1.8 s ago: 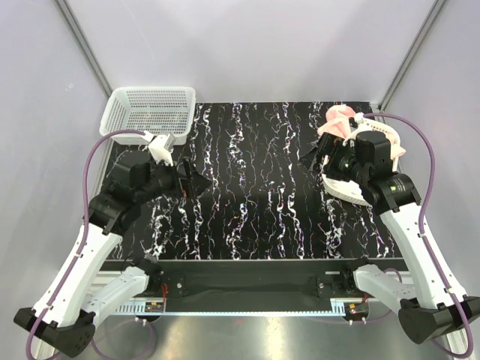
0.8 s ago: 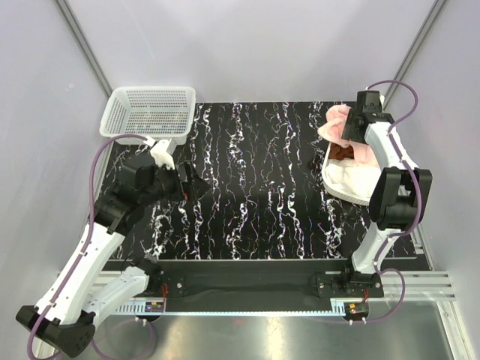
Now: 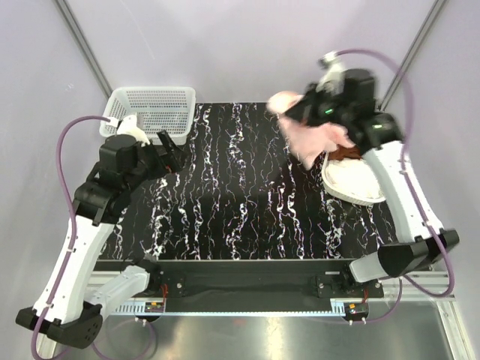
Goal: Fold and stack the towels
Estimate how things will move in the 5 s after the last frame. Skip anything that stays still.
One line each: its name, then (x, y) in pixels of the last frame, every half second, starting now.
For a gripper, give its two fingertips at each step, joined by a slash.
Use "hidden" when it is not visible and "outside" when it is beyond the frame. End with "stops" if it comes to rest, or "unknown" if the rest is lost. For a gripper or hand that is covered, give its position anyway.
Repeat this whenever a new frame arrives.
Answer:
pink towel: (315, 133) (302, 172) (301, 173) (301, 173) (296, 170) (228, 194) (199, 207) (191, 211) (191, 211) (191, 211) (184, 211)
robot's left gripper: (160, 161)/(186, 154) (175, 195)/(197, 188) (224, 191)/(244, 188) (237, 200)/(250, 199) (236, 189)/(236, 189) (151, 187)/(151, 187) (163, 187)/(184, 185) (256, 180)/(262, 185) (269, 186)/(274, 191) (269, 190)/(272, 193) (258, 183)/(258, 183)
robot's right gripper: (286, 115)/(286, 115) (255, 185)/(266, 184) (319, 140)/(331, 144) (336, 154)/(345, 161) (346, 149)/(346, 149) (332, 126)/(342, 134) (293, 165)/(306, 170) (325, 143)/(337, 151) (335, 136)/(346, 145) (334, 139)/(346, 148) (326, 143)/(339, 152)

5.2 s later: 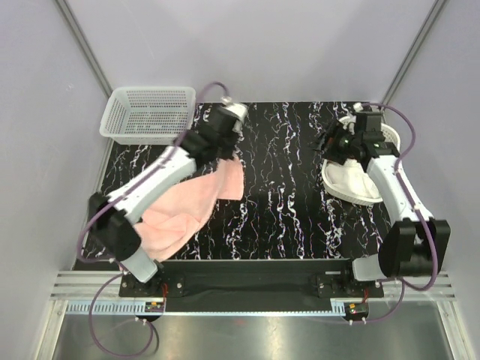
pink towel: (180, 210) (179, 211) (179, 211) (179, 211) (221, 189) (276, 159) (313, 192) (291, 203) stops
robot's left gripper: (229, 150)/(229, 150) (198, 162)/(198, 162) (199, 162)/(199, 162) (200, 163)/(200, 163) (200, 133)/(200, 133) (171, 123)/(171, 123) (205, 161)/(214, 163) (204, 185)/(216, 184) (192, 169)/(205, 164) (203, 182)/(215, 178) (204, 189)/(216, 185)
robot's right gripper: (309, 147)/(321, 155) (249, 176)/(261, 179) (237, 191)/(247, 191) (237, 195)/(240, 195) (264, 155)/(264, 155) (339, 127)/(339, 127) (296, 152)/(296, 152) (236, 157)/(236, 157) (250, 163)/(260, 161) (275, 202)/(284, 198) (274, 200)/(283, 199)

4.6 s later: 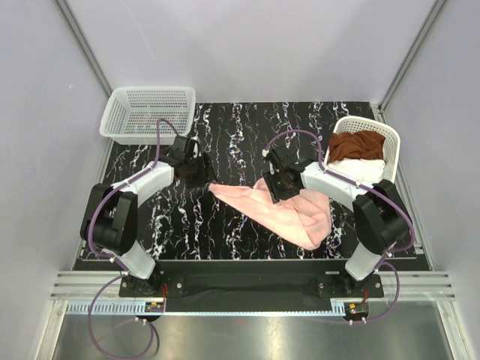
pink towel: (289, 204) (289, 204) (289, 204) (289, 204) (287, 202) (277, 184) (261, 149) (253, 179) (242, 181) (232, 151) (221, 130)
robot's left gripper: (204, 185)/(217, 181) (203, 189)/(216, 185) (202, 188)/(215, 186) (203, 191)/(216, 187) (210, 188)/(214, 186) (203, 130)/(203, 130) (186, 117)/(186, 117) (166, 133)/(166, 133) (141, 119)/(141, 119) (158, 68)/(158, 68) (129, 82)/(129, 82)
robot's right gripper: (274, 202)/(284, 198) (274, 200)/(283, 200) (276, 205)/(285, 206) (282, 197)/(282, 197) (286, 195)/(286, 195) (281, 131)/(281, 131) (324, 129)/(324, 129) (307, 155)/(307, 155) (326, 153)/(326, 153) (295, 57)/(295, 57) (325, 103)/(325, 103)

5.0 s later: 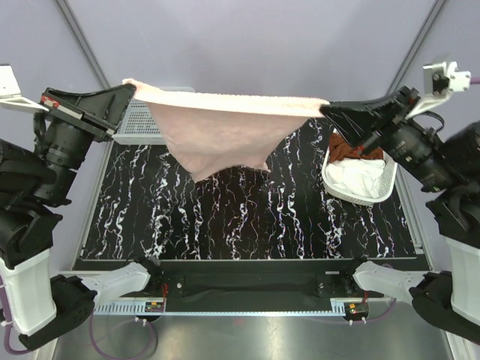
pink towel: (221, 128) (230, 137) (240, 146) (248, 150) (252, 147) (255, 148) (256, 153) (258, 156) (260, 159) (260, 161) (260, 167)
robot's left gripper: (129, 82)/(129, 82) (130, 81)/(130, 81) (166, 59)/(166, 59) (190, 55)/(190, 55) (201, 79)/(201, 79) (215, 134)/(215, 134) (220, 158)/(220, 158) (221, 175)/(221, 175) (211, 113)/(211, 113) (221, 172)/(221, 172) (226, 198)/(226, 198)
robot's right gripper: (325, 103)/(325, 103) (343, 113)/(343, 113) (309, 63)/(309, 63) (292, 58)/(292, 58) (290, 84)/(290, 84) (293, 137)/(293, 137) (298, 154)/(298, 154) (299, 166)/(299, 166) (303, 106)/(303, 106) (305, 155)/(305, 155) (306, 185)/(307, 185)

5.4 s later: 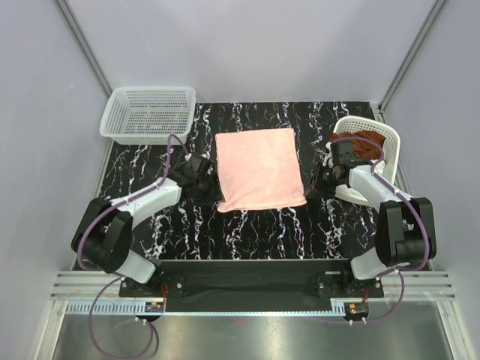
pink towel: (259, 170) (259, 170) (256, 173) (249, 178) (248, 178) (248, 179) (247, 180) (247, 181) (247, 182) (249, 180) (251, 178)
robot's left gripper: (212, 203)/(224, 200) (212, 203)/(224, 200) (217, 200)/(217, 200) (205, 207)/(205, 207) (205, 207)/(205, 207) (205, 207)/(205, 207) (205, 208)/(205, 208) (200, 210)/(204, 209) (212, 147)/(216, 146) (212, 145)/(212, 145) (209, 140)/(209, 140)
robot's right gripper: (305, 194)/(310, 196) (300, 192)/(306, 195) (297, 196)/(301, 197) (293, 203)/(299, 204) (291, 206)/(295, 207) (293, 208)/(293, 208) (295, 210)/(295, 210) (293, 212)/(298, 213) (280, 155)/(280, 155) (283, 147)/(283, 147) (285, 143)/(285, 143)

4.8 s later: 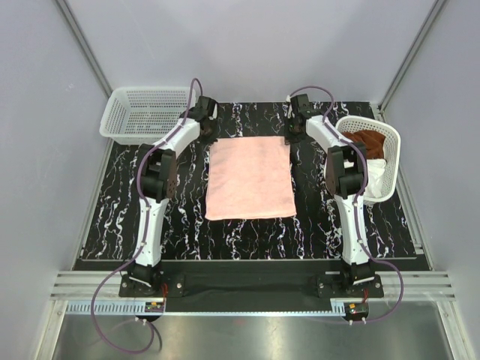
robot's left gripper: (210, 144)/(210, 144) (209, 137)/(214, 138) (208, 130)/(217, 135) (209, 137)/(214, 141) (211, 137)/(214, 138) (214, 140)/(214, 140) (215, 140)/(215, 140) (214, 139)/(214, 139) (209, 124)/(209, 124) (206, 130)/(211, 134) (208, 136)/(213, 140)
robot's right gripper: (286, 143)/(286, 143) (284, 141)/(286, 141) (290, 129)/(295, 128) (285, 139)/(291, 138) (286, 137)/(291, 136) (286, 139)/(292, 138) (288, 139)/(288, 139) (288, 139)/(288, 139) (289, 129)/(289, 129) stops

